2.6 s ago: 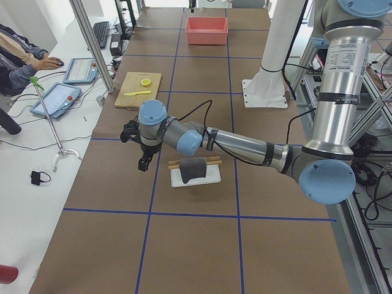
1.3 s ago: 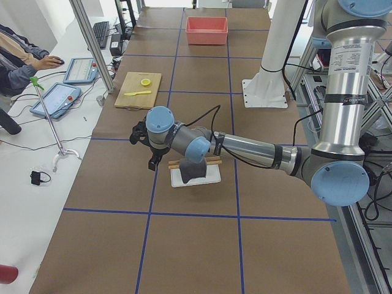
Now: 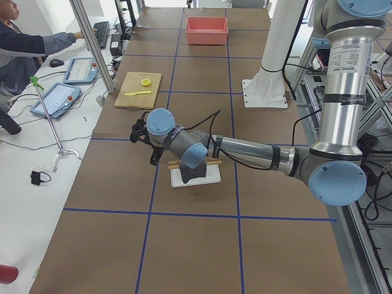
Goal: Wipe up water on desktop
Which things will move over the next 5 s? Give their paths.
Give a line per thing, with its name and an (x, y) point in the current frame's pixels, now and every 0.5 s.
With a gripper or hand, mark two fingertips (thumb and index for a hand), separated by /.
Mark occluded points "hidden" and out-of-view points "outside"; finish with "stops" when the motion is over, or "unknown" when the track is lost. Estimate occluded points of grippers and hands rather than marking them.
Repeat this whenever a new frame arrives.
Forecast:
dark grey cloth: (193, 169) (193, 169) (193, 169) (193, 169) (193, 169) (193, 169) (193, 169) (193, 155) (191, 123) (188, 88) (190, 72)
person's right hand: (91, 31)/(97, 29) (100, 26)/(107, 25) (83, 39)/(89, 40) (60, 55)/(67, 57) (57, 58)/(64, 61) (55, 59)/(62, 61) (45, 52)/(48, 55) (45, 54)/(47, 58) stops
robot's left gripper: (157, 160)/(164, 142) (162, 163)/(168, 144) (179, 172)/(179, 153) (191, 172)/(189, 156) (192, 170)/(190, 157) (192, 166)/(192, 161) (193, 162)/(193, 162) (195, 144)/(195, 144) (178, 95)/(178, 95) (183, 69)/(183, 69) (188, 62)/(188, 61)
robot's right gripper: (189, 9)/(188, 5) (190, 9)/(189, 6) (193, 10)/(191, 7) (196, 11)/(195, 9) (196, 13)/(195, 11) (196, 13)/(195, 11) (196, 13)/(195, 11) (194, 15)/(192, 13) (187, 24)/(185, 23) (187, 42)/(186, 40) (198, 56)/(195, 54)

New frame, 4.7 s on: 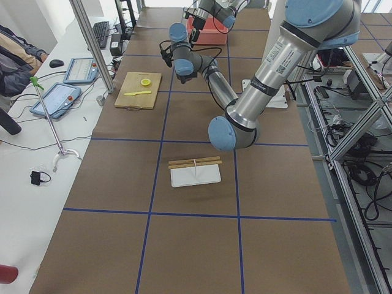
dark grey cloth: (187, 73) (192, 71) (196, 68) (200, 66) (203, 66) (210, 67) (214, 69) (214, 71) (214, 74) (212, 60) (211, 59)
robot's left gripper: (185, 64)/(185, 64) (190, 60)/(190, 60) (194, 59)/(194, 59) (200, 57)/(200, 57) (202, 57)/(202, 57) (191, 65)/(185, 55) (177, 75)/(169, 60) (165, 84)/(159, 69) (159, 95)/(155, 79) (155, 102)/(151, 86) (153, 109)/(150, 93)
robot's right gripper: (191, 48)/(189, 46) (204, 61)/(200, 58) (207, 65)/(202, 61) (206, 66)/(202, 63) (204, 64)/(203, 64) (207, 64)/(207, 64) (216, 60)/(216, 60) (215, 51)/(215, 51) (216, 70)/(216, 70) (213, 60)/(213, 60) (211, 50)/(211, 50)

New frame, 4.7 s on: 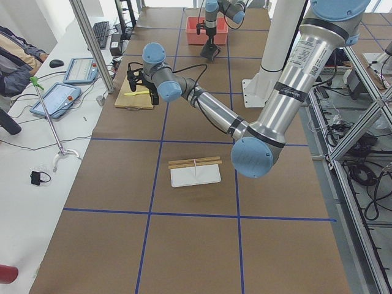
dark grey cloth: (211, 51) (212, 66) (212, 72) (212, 57) (210, 46) (208, 36) (206, 28) stops
robot's left gripper: (154, 104)/(150, 88) (151, 116)/(150, 100) (149, 125)/(149, 108) (150, 125)/(150, 109) (149, 126)/(149, 109) (147, 130)/(148, 113) (148, 147)/(151, 130) (161, 191)/(168, 172) (176, 208)/(181, 187) stops
robot's right gripper: (211, 51)/(211, 51) (212, 59)/(212, 59) (213, 74)/(213, 74) (213, 53)/(213, 52) (207, 28)/(207, 28) (207, 12)/(207, 11) (209, 14)/(208, 9) (209, 14)/(209, 8) (207, 11)/(207, 7) stops

